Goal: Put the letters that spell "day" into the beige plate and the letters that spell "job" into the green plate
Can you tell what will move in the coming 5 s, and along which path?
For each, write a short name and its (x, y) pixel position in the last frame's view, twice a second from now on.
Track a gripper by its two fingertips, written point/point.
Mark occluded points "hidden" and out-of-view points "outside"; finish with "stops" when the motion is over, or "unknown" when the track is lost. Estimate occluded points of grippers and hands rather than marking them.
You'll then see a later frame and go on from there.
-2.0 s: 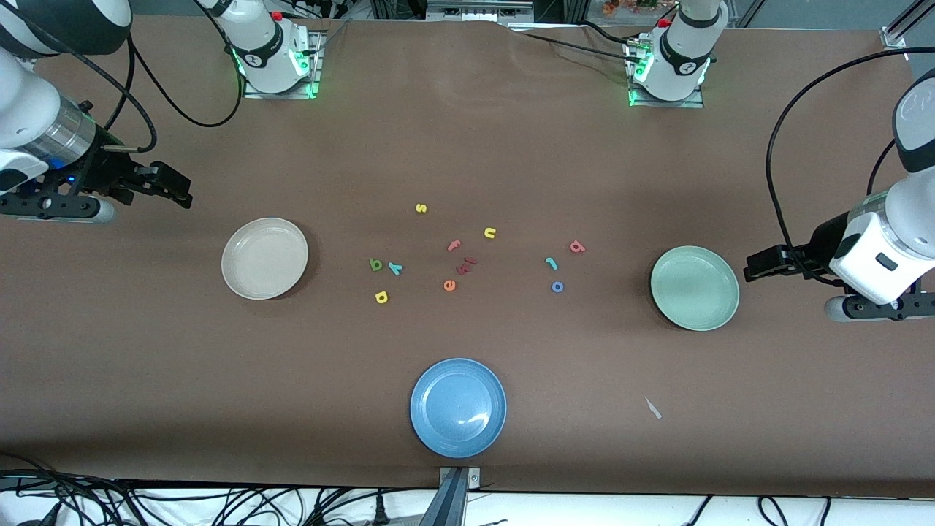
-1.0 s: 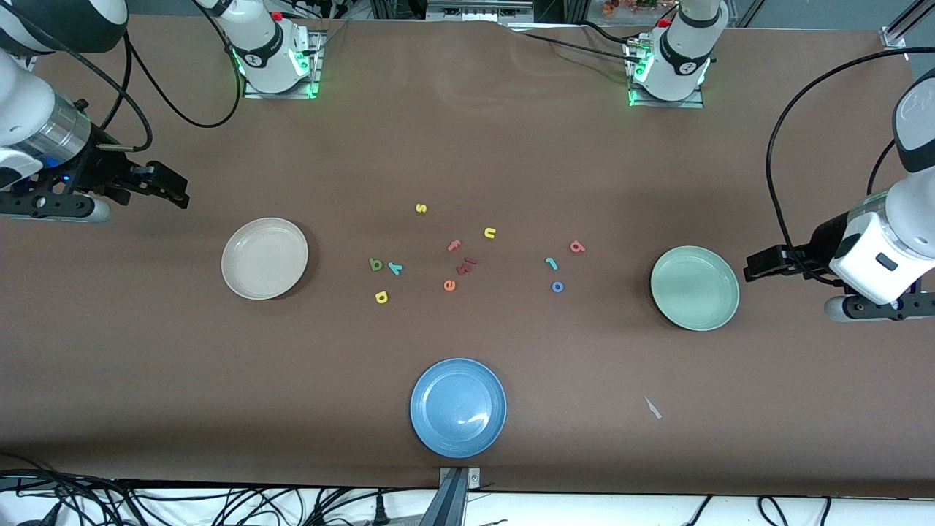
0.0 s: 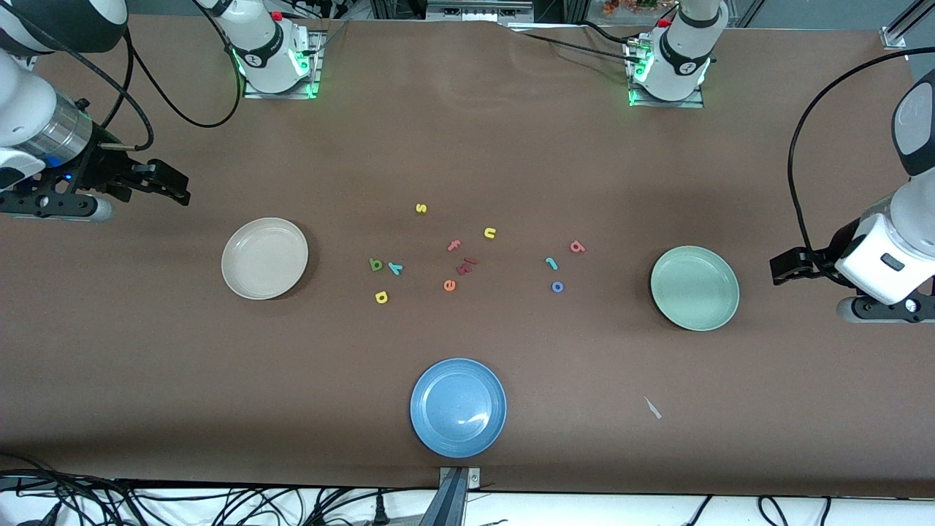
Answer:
robot's left gripper: (776, 278)/(836, 277) (776, 268)/(836, 267) (777, 267)/(836, 267) (777, 267)/(837, 267) (777, 267)/(837, 267) (777, 267)/(837, 267) (777, 267)/(837, 267) (777, 267)/(836, 267) (774, 267)/(834, 267) (766, 267)/(826, 268) (732, 268)/(786, 271)
robot's right gripper: (133, 198)/(186, 201) (133, 198)/(187, 201) (133, 198)/(187, 200) (135, 197)/(188, 200) (135, 197)/(189, 200) (136, 197)/(189, 200) (136, 197)/(190, 200) (136, 196)/(189, 198) (142, 194)/(196, 196) (154, 193)/(208, 193) (156, 193)/(209, 196)

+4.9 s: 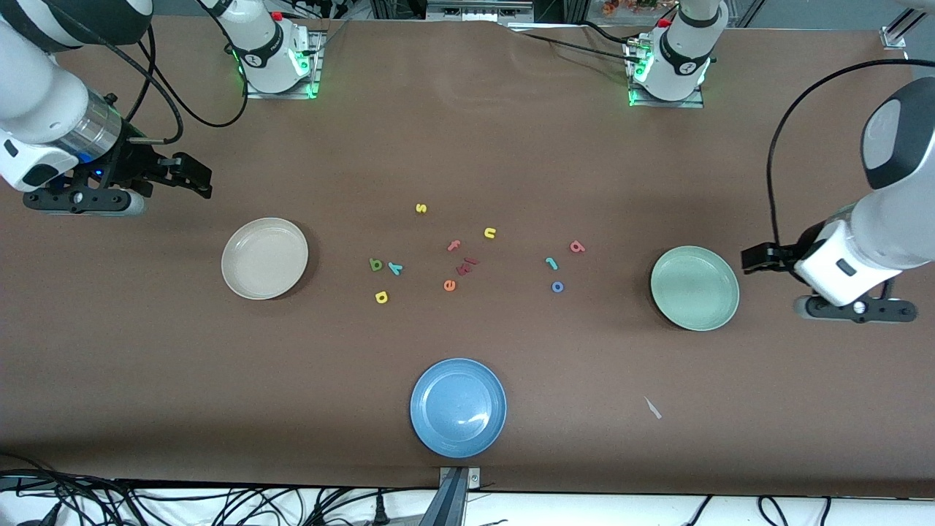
robot's left gripper: (748, 267)/(805, 270) (698, 270)/(749, 271) (625, 281)/(669, 275) (580, 269)/(617, 256) (572, 261)/(603, 242) (565, 247)/(585, 233) (565, 256)/(579, 244) (569, 253)/(575, 247) (587, 258)/(595, 252) (673, 267)/(682, 264) (678, 281)/(693, 276)
robot's right gripper: (154, 193)/(207, 194) (209, 213)/(260, 212) (306, 249)/(349, 243) (329, 257)/(360, 253) (350, 256)/(375, 251) (360, 259)/(384, 254) (360, 263)/(382, 258) (366, 266)/(378, 264) (352, 272)/(362, 270) (265, 273)/(277, 271) (254, 254)/(272, 252)

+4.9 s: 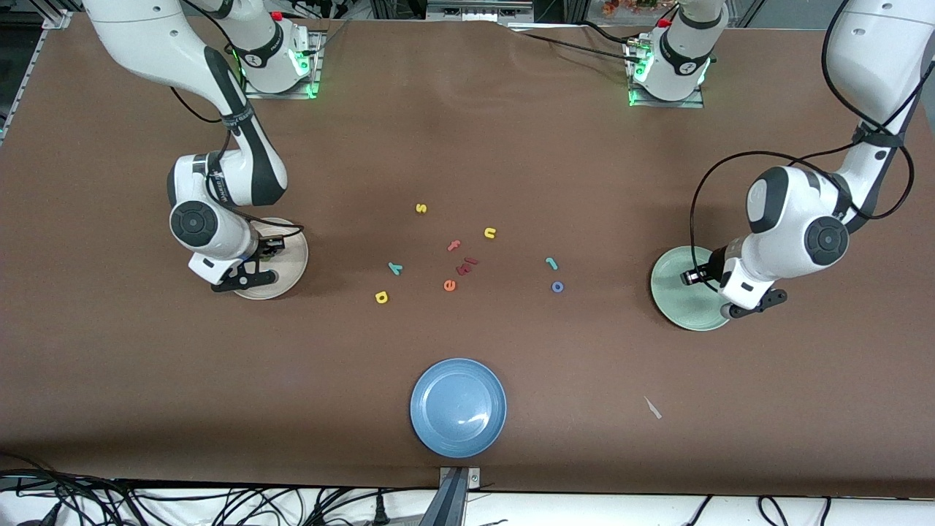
robot's left gripper: (683, 278)/(694, 274) (662, 294)/(693, 278) (581, 291)/(609, 268) (549, 279)/(571, 257) (544, 271)/(560, 256) (546, 269)/(555, 261) (558, 273)/(560, 271) (654, 279)/(656, 277) (670, 271)/(677, 267) (643, 288)/(672, 268) (560, 300)/(590, 279)
robot's right gripper: (258, 254)/(271, 252) (254, 260)/(293, 255) (323, 264)/(360, 277) (363, 290)/(384, 310) (367, 291)/(384, 310) (375, 288)/(390, 305) (379, 293)/(387, 302) (354, 285)/(363, 293) (274, 260)/(286, 265) (277, 244)/(287, 249) (268, 241)/(299, 255)

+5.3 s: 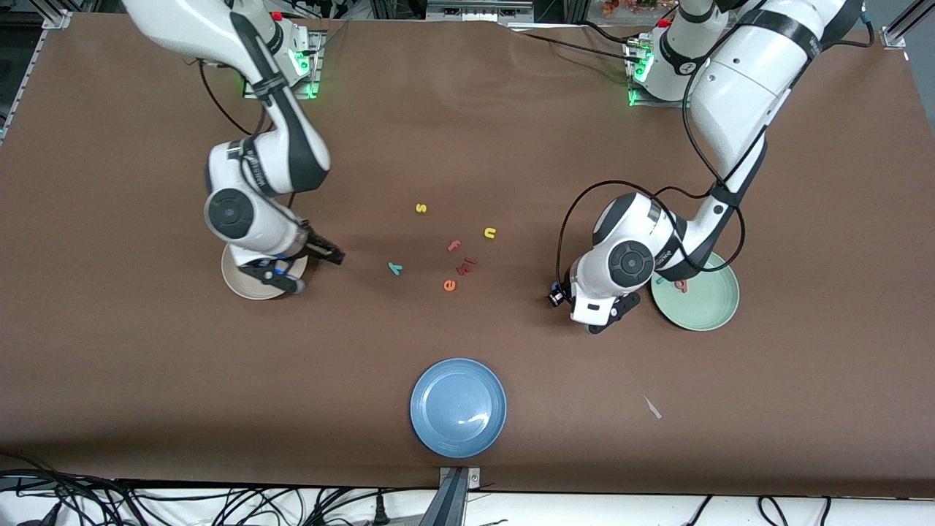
teal letter y: (394, 269) (394, 269) (394, 269) (394, 269) (392, 271) (389, 275) hidden hidden hidden (248, 257) (248, 257)
robot's left gripper: (552, 295)/(574, 279) (544, 291)/(564, 277) (548, 290)/(561, 280) (550, 289)/(558, 283) (619, 291)/(628, 285) (699, 282)/(709, 278) (708, 285)/(727, 278) (714, 309)/(753, 296) (755, 302)/(803, 288) (754, 300)/(809, 297) (748, 298)/(801, 296)
robot's right gripper: (304, 241)/(339, 256) (368, 250)/(398, 265) (385, 256)/(409, 270) (389, 260)/(408, 271) (393, 264)/(405, 271) (358, 268)/(371, 275) (275, 258)/(290, 261) (230, 246)/(250, 250) (219, 247)/(260, 253) (153, 229)/(206, 231) (128, 231)/(182, 228)

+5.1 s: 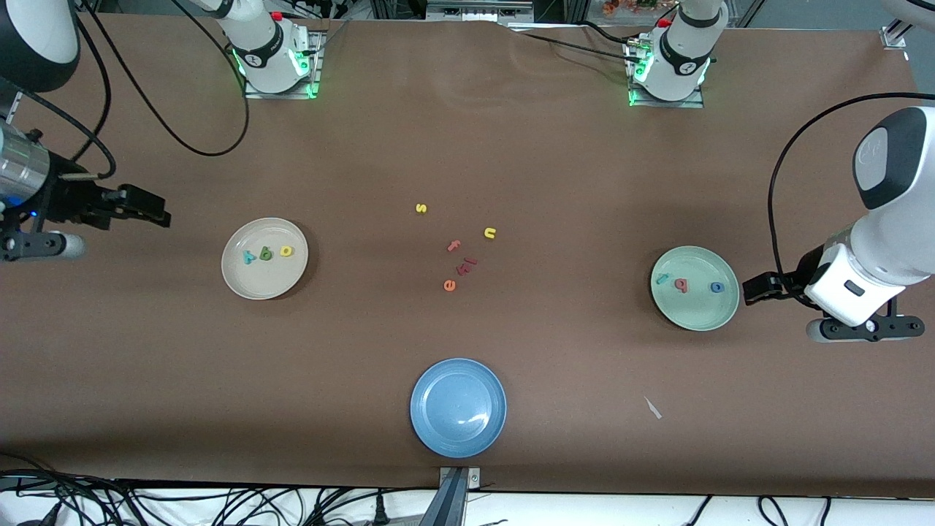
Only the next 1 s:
robot's left gripper: (748, 298)/(801, 296) (748, 298)/(802, 298) (767, 296)/(823, 297)
robot's right gripper: (115, 225)/(169, 222) (100, 190)/(156, 188) (99, 190)/(156, 188)

